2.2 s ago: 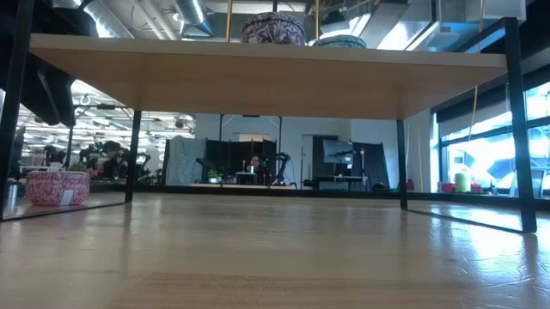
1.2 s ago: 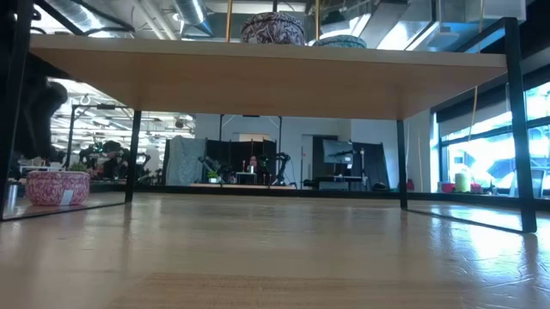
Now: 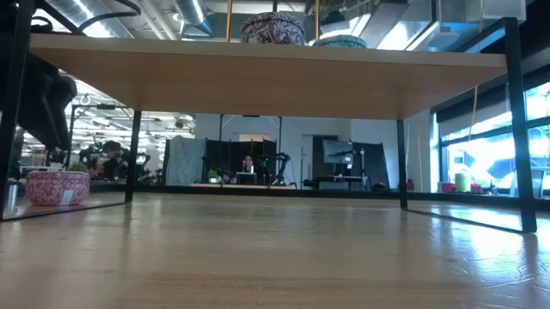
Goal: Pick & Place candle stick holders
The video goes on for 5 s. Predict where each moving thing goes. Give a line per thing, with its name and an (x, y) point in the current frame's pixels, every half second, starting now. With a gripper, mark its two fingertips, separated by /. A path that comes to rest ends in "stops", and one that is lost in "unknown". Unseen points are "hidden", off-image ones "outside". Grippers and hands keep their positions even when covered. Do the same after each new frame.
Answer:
robot's left gripper: (70, 146)/(58, 144) (73, 145)/(59, 144) (63, 162)/(51, 164) (82, 164)/(71, 170) (88, 163)/(77, 167) (79, 176)/(70, 181) (74, 178)/(64, 183) (67, 184)/(56, 190) (69, 184)/(59, 189) (68, 184)/(58, 189) (61, 193)/(51, 198)

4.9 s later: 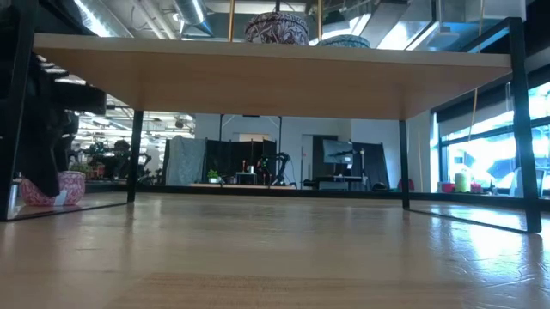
pink patterned candle holder: (52, 188) (51, 188) (50, 188) (47, 186) (39, 180) (30, 167) (12, 140) (4, 102) hidden hidden hidden
robot's left gripper: (68, 186)/(59, 191) (57, 197)/(46, 202) (65, 194)/(54, 201) (60, 203)/(51, 208) (48, 193)/(39, 198) (33, 183)/(25, 178) (16, 165)/(1, 142) (4, 109)/outside outside outside outside

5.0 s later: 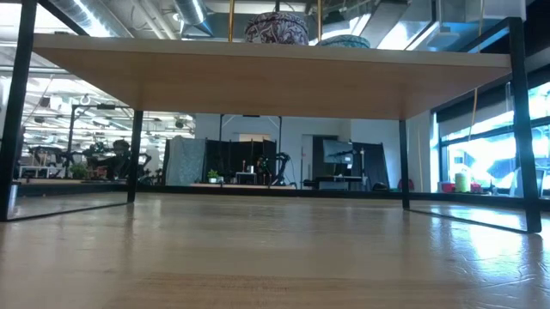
pink patterned candle holder: hidden hidden hidden (174, 16) (187, 19) (187, 19) (175, 18) (171, 18) (172, 19) (172, 22) (173, 26)
robot's left gripper: outside outside (175, 22)/outside (194, 52)/(168, 20) (205, 53)/(185, 21) (204, 53)/(183, 20) (195, 51)/(165, 18) (192, 55)/(159, 21) (193, 56)/(161, 25) (193, 57)/(161, 26) (193, 61)/(162, 34)

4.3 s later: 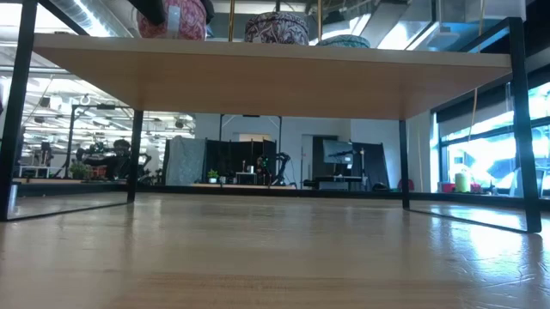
pink patterned candle holder: (172, 20) (172, 24) (173, 29) (174, 33) (176, 34) (171, 31) (174, 33) stops
robot's left gripper: (193, 56)/(161, 24) (192, 61)/(161, 34) (195, 61)/(164, 36) (195, 59)/(165, 36) (197, 60)/(170, 38) (193, 56)/(161, 29) (198, 52)/(164, 30) outside outside outside (129, 10)/(129, 10)

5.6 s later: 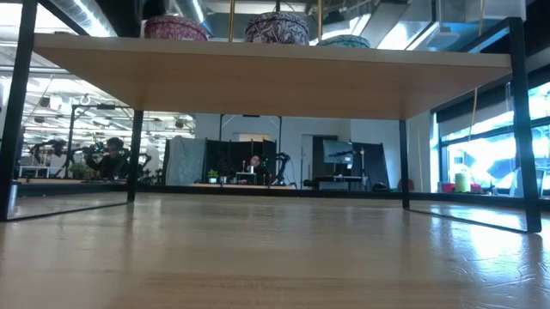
pink patterned candle holder: (175, 35) (184, 37) (196, 39) (197, 40) (201, 43) (206, 45) (208, 46) (208, 46) (208, 46) (210, 47) (218, 49)
robot's left gripper: (134, 46)/(133, 46) (147, 58)/(147, 58) (149, 54)/(149, 53) (167, 38)/(166, 38) (186, 42)/(186, 42) (173, 20)/(173, 20) outside outside (10, 10)/(10, 10) (35, 55)/(35, 55) (65, 65)/(65, 65)

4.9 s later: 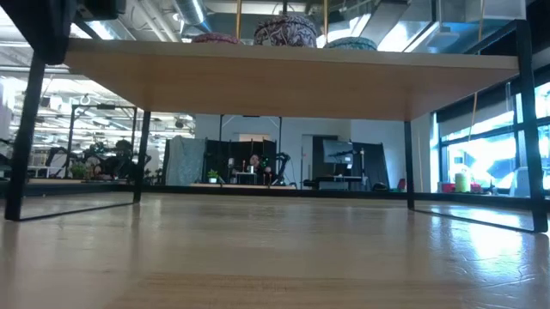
robot's left gripper: (60, 63)/(60, 63) (80, 71)/(80, 71) (114, 14)/(114, 14) outside outside outside outside outside outside outside outside

